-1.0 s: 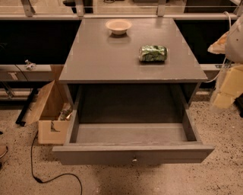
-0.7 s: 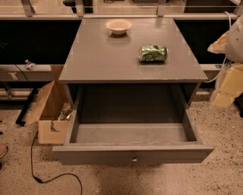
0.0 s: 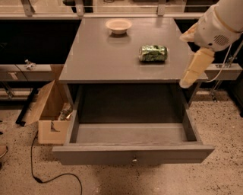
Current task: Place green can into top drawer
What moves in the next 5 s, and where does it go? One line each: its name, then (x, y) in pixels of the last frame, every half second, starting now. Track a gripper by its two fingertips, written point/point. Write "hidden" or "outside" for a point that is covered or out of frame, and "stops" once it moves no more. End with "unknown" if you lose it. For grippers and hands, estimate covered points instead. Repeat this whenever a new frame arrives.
green can: (153, 54) (153, 54) (153, 54) (153, 54) (153, 54) (149, 55) (148, 55) (150, 57) (151, 65) (149, 87) (147, 101)
robot gripper with yellow fingers: (184, 85)/(181, 38) (166, 74)/(169, 32) (158, 71)/(163, 33) (154, 71)/(159, 37) (151, 72)/(156, 40) (151, 69)/(154, 48) (152, 68)/(155, 49) (155, 70)/(157, 49) (159, 81)/(159, 56) (156, 102)/(156, 78) (154, 115)/(154, 93)

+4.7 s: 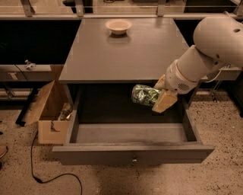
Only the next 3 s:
green can: (148, 96) (147, 103) (145, 110) (140, 114) (142, 118) (145, 121) (146, 121)
robot gripper with yellow fingers: (155, 111)/(155, 88) (153, 117)/(153, 95) (150, 123)/(151, 104) (143, 126)/(146, 108) (141, 129)/(146, 109) (144, 130)/(152, 106) (156, 130)/(167, 97)

